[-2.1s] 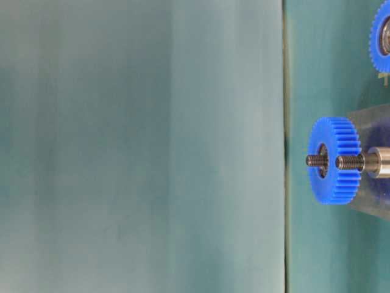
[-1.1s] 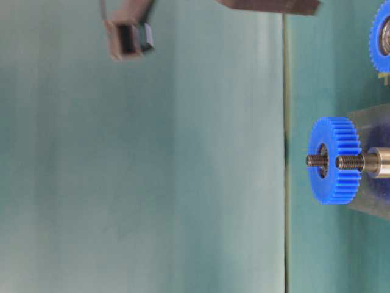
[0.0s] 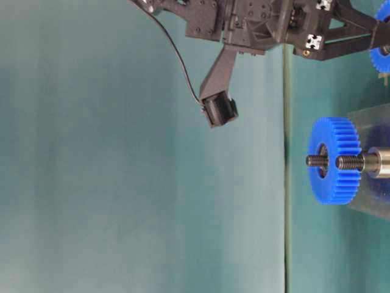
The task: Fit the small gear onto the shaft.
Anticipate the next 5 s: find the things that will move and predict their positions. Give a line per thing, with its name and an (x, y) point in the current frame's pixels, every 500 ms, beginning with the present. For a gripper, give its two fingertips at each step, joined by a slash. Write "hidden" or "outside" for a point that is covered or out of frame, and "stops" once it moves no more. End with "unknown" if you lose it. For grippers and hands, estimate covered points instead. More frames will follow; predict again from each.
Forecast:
small blue gear: (388, 36) (387, 34) (356, 53) (335, 94) (335, 142) (338, 165) (339, 162) (347, 163) (353, 163) stops
black gripper: (389, 35)/(386, 34) (389, 34)/(385, 32) (349, 52)/(344, 50) (322, 92)/(318, 87) (322, 140)/(317, 130) (325, 162)/(319, 150) (328, 158)/(321, 146) (336, 161)/(324, 144) (343, 140)/(340, 120) (345, 105)/(360, 84) (361, 141)/(381, 116)

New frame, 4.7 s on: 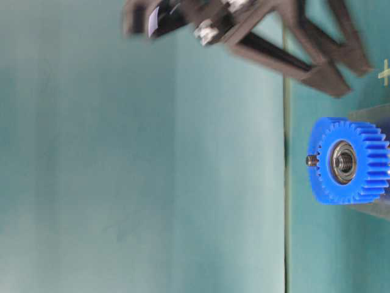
black gripper: (346, 92)/(368, 71) (370, 172)/(389, 144) (385, 173)/(389, 149) (368, 182)/(389, 162) (352, 185)/(387, 170) (338, 178)/(381, 169) (335, 156)/(376, 145) (366, 168)/(389, 147) (339, 173)/(376, 160) (309, 150)/(354, 144) (306, 111)/(340, 104)

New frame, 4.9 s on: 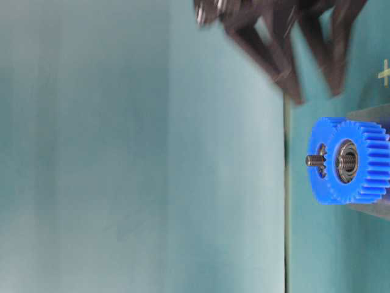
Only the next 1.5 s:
black gripper: (299, 103)/(337, 96) (332, 142)/(352, 136) (291, 148)/(304, 145) (322, 176)/(326, 169)

